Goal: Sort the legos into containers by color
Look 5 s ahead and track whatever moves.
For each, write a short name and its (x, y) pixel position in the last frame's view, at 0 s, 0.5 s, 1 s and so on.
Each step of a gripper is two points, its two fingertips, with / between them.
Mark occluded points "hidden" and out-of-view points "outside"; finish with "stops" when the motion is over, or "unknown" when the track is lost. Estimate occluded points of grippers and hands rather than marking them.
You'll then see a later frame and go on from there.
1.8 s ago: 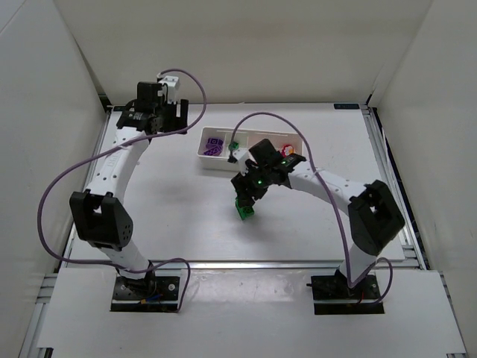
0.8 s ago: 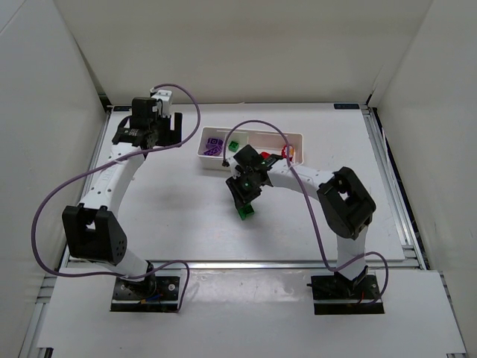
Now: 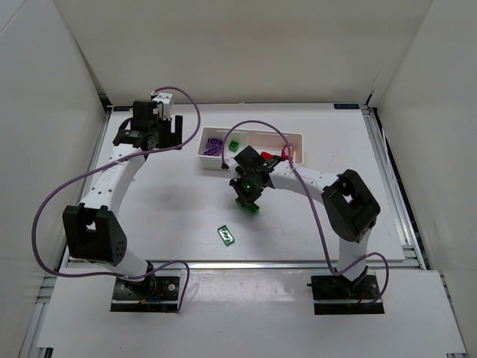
green sloped lego brick: (242, 203) (241, 179) (243, 130) (236, 145) (236, 150) (237, 153) (237, 153) (237, 153) (237, 153) (237, 153) hidden
green rectangular lego brick: (226, 235) (226, 235) (226, 235) (226, 235) (226, 235) (226, 235) (226, 235) (226, 235) (226, 235) (232, 201) (232, 147)
robot's left gripper: (157, 139)/(180, 141) (160, 138)/(182, 141) (160, 137)/(183, 140) (169, 143)/(190, 148) (191, 162)/(202, 177) (222, 201)/(213, 219) (231, 224)/(213, 239) (237, 226)/(220, 240) (233, 235)/(225, 241) (240, 207)/(236, 214) (233, 121)/(238, 128)
robot's right gripper: (243, 205)/(243, 205) (243, 181)/(243, 181) (243, 131)/(243, 131) (236, 144)/(239, 142) (237, 150)/(250, 141) (287, 138)/(304, 129) (300, 148)/(317, 141) (300, 148)/(316, 141) (304, 150)/(320, 144) (302, 149)/(317, 143) (278, 157)/(293, 149)

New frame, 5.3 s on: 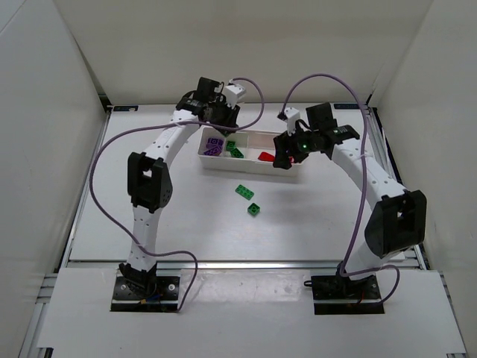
green rectangular lego brick: (225, 131) (234, 147) (234, 147) (234, 147) (234, 147) (234, 147) hidden (234, 147) stops
flat green studded lego plate: (244, 192) (244, 192) (244, 192) (244, 192) (244, 192) (244, 192) hidden (229, 139) (237, 149) stops
robot's left gripper: (230, 127)/(236, 131) (231, 132)/(243, 138) (211, 95)/(226, 100) (156, 88)/(177, 91) (159, 106)/(179, 109) (158, 107)/(178, 110) (161, 116)/(181, 117) (167, 123)/(186, 124) (179, 135)/(195, 138) (217, 163)/(224, 179) (246, 192)/(252, 208)
robot's right gripper: (274, 165)/(287, 155) (277, 171)/(290, 157) (258, 185)/(269, 170) (241, 195)/(254, 182) (240, 200)/(251, 187) (243, 194)/(246, 189) (231, 162)/(234, 157) (229, 147)/(233, 143) (228, 151)/(239, 140) (263, 122)/(280, 115) (323, 125)/(345, 125)

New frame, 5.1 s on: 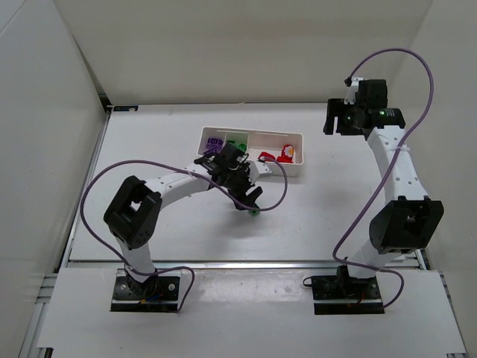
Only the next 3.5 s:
small green square lego brick: (254, 210) hidden hidden hidden hidden (227, 142) (230, 148) (230, 149)
robot's left gripper: (247, 193)/(253, 208) (255, 203)/(261, 218) (259, 209)/(262, 218) (251, 207)/(254, 215) (243, 123)/(248, 130) (226, 137)/(231, 141) (230, 131)/(243, 141) (207, 118)/(224, 123)
robot's right gripper: (324, 130)/(346, 130) (330, 133)/(352, 134) (331, 137)/(353, 137) (329, 136)/(351, 136) (316, 138)/(336, 136) (313, 135)/(332, 133) (312, 136)/(331, 134) (320, 138)/(339, 136)

